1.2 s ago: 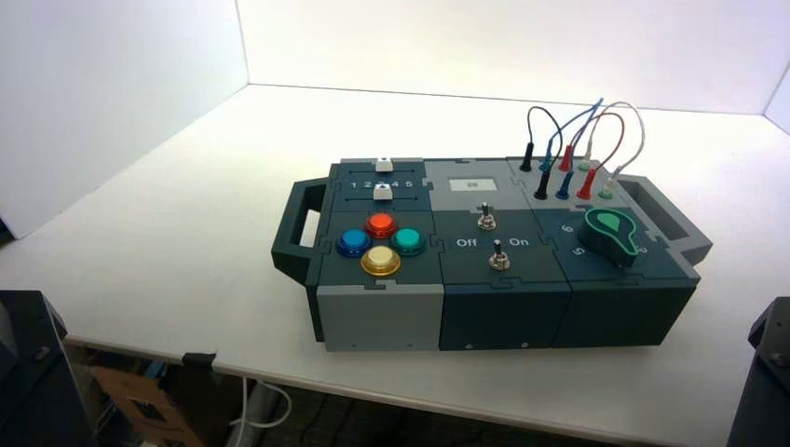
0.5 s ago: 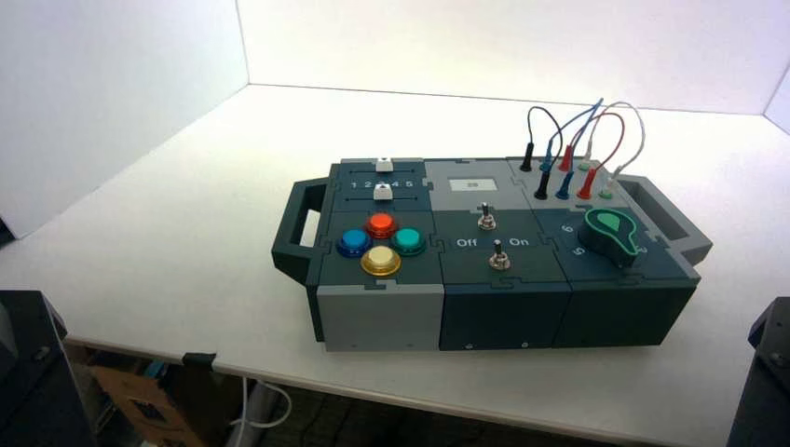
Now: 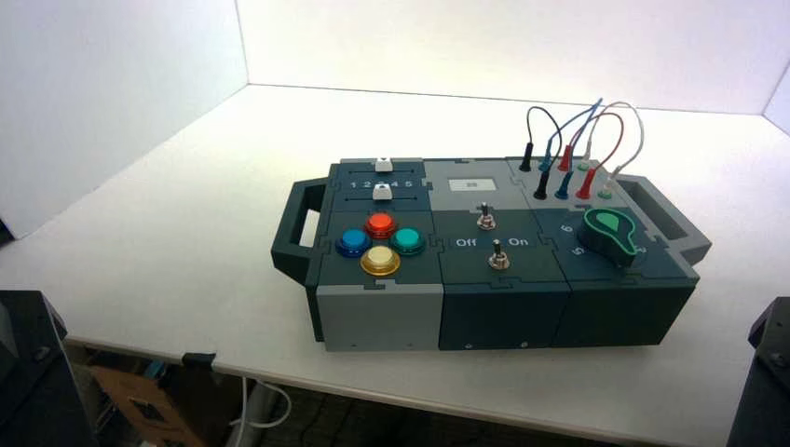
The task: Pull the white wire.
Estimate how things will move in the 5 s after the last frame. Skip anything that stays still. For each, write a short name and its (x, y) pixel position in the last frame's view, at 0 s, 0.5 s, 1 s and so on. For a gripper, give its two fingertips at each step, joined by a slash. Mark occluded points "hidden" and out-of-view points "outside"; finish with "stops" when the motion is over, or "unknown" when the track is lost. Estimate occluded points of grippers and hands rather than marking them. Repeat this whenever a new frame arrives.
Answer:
robot's right gripper: outside outside/(786, 4) (691, 49)/(779, 78) (671, 93)/(756, 107) (645, 122)/(725, 132) (621, 131)/(696, 138) (611, 166)/(681, 171) (593, 161)/(660, 164) (596, 167)/(655, 170) (612, 172)/(640, 173) (623, 172)/(629, 172)

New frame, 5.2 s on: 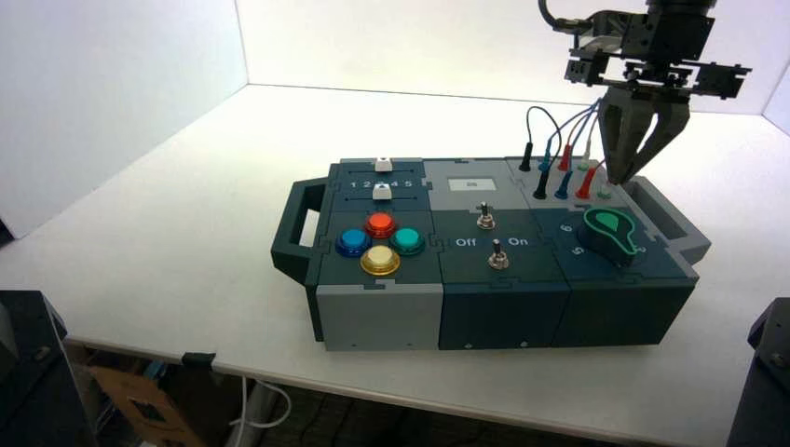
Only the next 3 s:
white wire: (616, 142) (616, 132) (620, 123) (629, 135) (631, 148) stops
robot's right gripper: (622, 171)/(629, 172) (623, 145)/(630, 145) (644, 133)/(651, 133) (654, 144)/(682, 142) (638, 134)/(700, 130) (650, 56)/(714, 53) outside

